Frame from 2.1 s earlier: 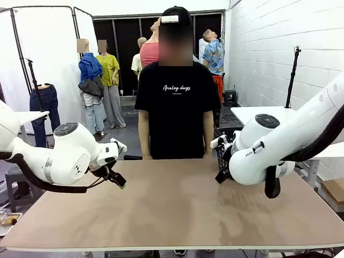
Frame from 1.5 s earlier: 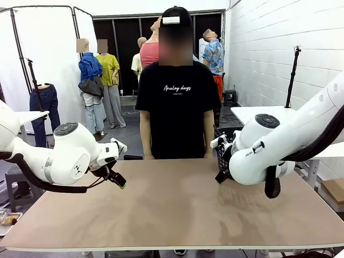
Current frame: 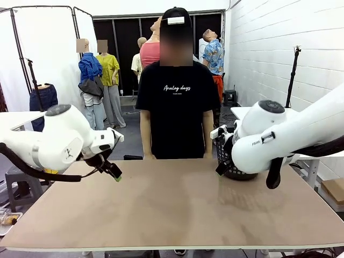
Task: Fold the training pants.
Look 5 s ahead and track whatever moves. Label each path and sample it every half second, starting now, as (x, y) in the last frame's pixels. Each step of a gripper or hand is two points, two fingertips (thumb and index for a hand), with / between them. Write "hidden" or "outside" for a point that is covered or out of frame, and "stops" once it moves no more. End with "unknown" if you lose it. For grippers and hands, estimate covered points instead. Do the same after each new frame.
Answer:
gray training pants: (242, 152) (242, 152) (242, 152) (242, 152) (242, 153) (242, 153) (241, 147) (226, 119) (183, 89) (177, 117) (176, 127)
hand on the left: (156, 163)/(153, 171) (159, 163)/(155, 171) (166, 163)/(162, 170) (183, 154)/(181, 161) (215, 150)/(213, 156) (247, 145)/(245, 152) (245, 139)/(242, 145) (224, 107)/(222, 115) (173, 85)/(179, 91) (167, 112)/(168, 118) (161, 116)/(159, 123)
hand on the right: (203, 162)/(205, 170) (206, 162)/(209, 170) (214, 161)/(217, 168) (222, 157)/(225, 165) (221, 153)/(223, 161) (220, 149)/(222, 156) (220, 149)/(222, 156) (221, 149)/(224, 156) (216, 136)/(216, 141) (193, 105)/(189, 105) (186, 105)/(181, 108)
robot's left gripper: (120, 181)/(105, 173) (115, 164)/(100, 156) (117, 155)/(102, 146) stops
robot's right gripper: (234, 167)/(219, 177) (238, 149)/(223, 159) (240, 134)/(224, 145) (241, 131)/(225, 142) stops

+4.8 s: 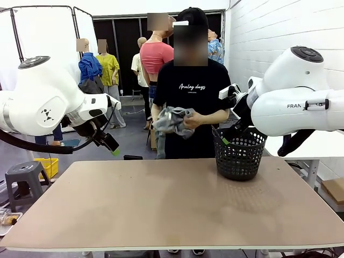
gray training pants: (174, 121) (180, 136) (170, 140) (171, 139) (175, 143) (177, 148) (176, 148) (167, 130) (163, 120) (165, 117) (171, 122)
hand on the left: (166, 113)/(164, 121) (155, 119)/(151, 127) (170, 104)/(174, 105) (164, 103)/(167, 109) (159, 109)/(159, 117) (157, 124)/(156, 130) (151, 128)/(150, 134) (134, 96)/(136, 103) (123, 71)/(126, 73) (126, 61)/(130, 59) (144, 68)/(150, 65)
hand on the right: (186, 117)/(183, 122) (186, 87)/(177, 88) (163, 108)/(158, 110) (176, 116)/(175, 121) (196, 130)/(193, 138) (200, 133)/(198, 140) (197, 130)/(196, 135) (197, 93)/(191, 98) (192, 69)/(186, 74) (185, 63)/(182, 69) (180, 74)/(180, 83)

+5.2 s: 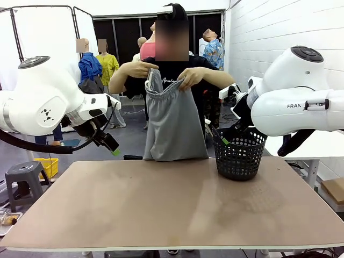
gray training pants: (174, 124) (175, 123) (177, 121) (174, 118) (169, 118) (169, 117) (168, 117) (169, 118) (170, 124) (169, 127) (165, 126)
hand on the left: (151, 70)/(159, 68) (161, 72)/(167, 71) (165, 73)/(169, 76) (161, 69)/(164, 78) (171, 67)/(175, 73) (171, 65)/(175, 72) (171, 65)/(176, 72) (176, 68)/(178, 75) (167, 80)/(169, 88) (159, 89)/(161, 97) (163, 86)/(164, 95)
hand on the right: (178, 79)/(179, 88) (178, 75)/(176, 85) (180, 69)/(175, 79) (182, 64)/(177, 73) (183, 82)/(180, 91) (194, 116)/(192, 124) (197, 137)/(196, 146) (188, 100)/(182, 108) (180, 81)/(173, 89) (179, 87)/(172, 95) (184, 95)/(179, 101)

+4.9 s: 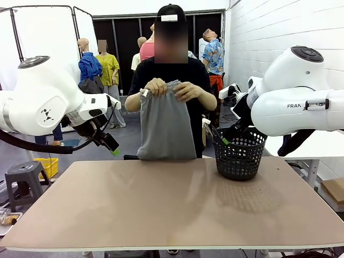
gray training pants: (166, 125) (161, 127) (165, 122) (169, 121) (169, 124) (170, 127) (172, 132) (172, 133) stops
hand on the left: (164, 85)/(164, 94) (159, 90)/(160, 100) (176, 75)/(167, 91) (180, 71)/(172, 90) (181, 73)/(173, 92) (186, 77)/(175, 97) (192, 85)/(178, 104) (193, 88)/(179, 106) (194, 89)/(179, 106) (194, 89)/(180, 106) (191, 93)/(181, 107)
hand on the right: (180, 84)/(173, 90) (200, 139)/(201, 146) (210, 146)/(213, 153) (215, 141)/(218, 149) (218, 140)/(220, 148) (218, 141)/(221, 149) (217, 142)/(220, 150) (216, 142)/(219, 150) stops
robot's left gripper: (117, 154)/(101, 144) (117, 154)/(101, 144) (117, 154)/(101, 144) (117, 154)/(101, 144) (117, 154)/(101, 144) (117, 154)/(101, 144) (103, 160)/(97, 145) (88, 166)/(94, 151) (90, 165)/(96, 150) (92, 163)/(98, 148) (102, 160)/(110, 145)
robot's right gripper: (241, 131)/(225, 142) (241, 131)/(225, 142) (241, 131)/(225, 142) (241, 131)/(225, 142) (241, 131)/(225, 142) (241, 131)/(225, 142) (241, 134)/(233, 150) (243, 135)/(243, 152) (243, 136)/(243, 154) (239, 137)/(239, 154) (231, 139)/(232, 155)

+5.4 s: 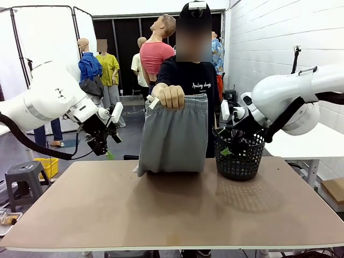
hand on the left: (189, 97)/(183, 107) (190, 97)/(184, 107) (190, 98)/(185, 107) (191, 97)/(186, 106) (192, 97)/(186, 106) (192, 97)/(187, 106) (193, 97)/(187, 106) (194, 98)/(186, 108) (202, 97)/(187, 110) stops
robot's left gripper: (112, 159)/(120, 143) (126, 152)/(129, 136) (137, 149)/(139, 133) (137, 149)/(138, 133) (143, 142)/(143, 126) (154, 145)/(155, 129) (161, 140)/(162, 125) (167, 137)/(167, 122) (168, 133)/(169, 124) (169, 129)/(170, 127) (168, 129)/(168, 129)
robot's right gripper: (221, 137)/(223, 154) (213, 131)/(214, 148) (205, 128)/(207, 145) (207, 130)/(209, 147) (201, 126)/(202, 144) (195, 125)/(197, 142) (190, 123)/(193, 140) (189, 117)/(192, 134) (187, 121)/(189, 131) (187, 126)/(187, 127) (187, 127)/(188, 127)

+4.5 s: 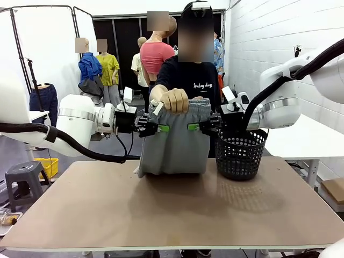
hand on the left: (202, 98)/(187, 112) (201, 97)/(184, 112) (187, 94)/(175, 107) (163, 114)/(158, 123) (151, 135)/(147, 143) (149, 146)/(146, 153) (151, 155)/(148, 162) (151, 151)/(151, 158) (151, 141)/(153, 148) (153, 118)/(153, 126) (155, 94)/(153, 104)
hand on the right: (217, 142)/(219, 150) (217, 142)/(219, 150) (217, 145)/(219, 153) (213, 151)/(216, 159) (211, 157)/(214, 164) (209, 158)/(211, 165) (202, 156)/(202, 163) (200, 151)/(199, 158) (199, 140)/(197, 148) (195, 114)/(196, 122) (191, 88)/(196, 97)

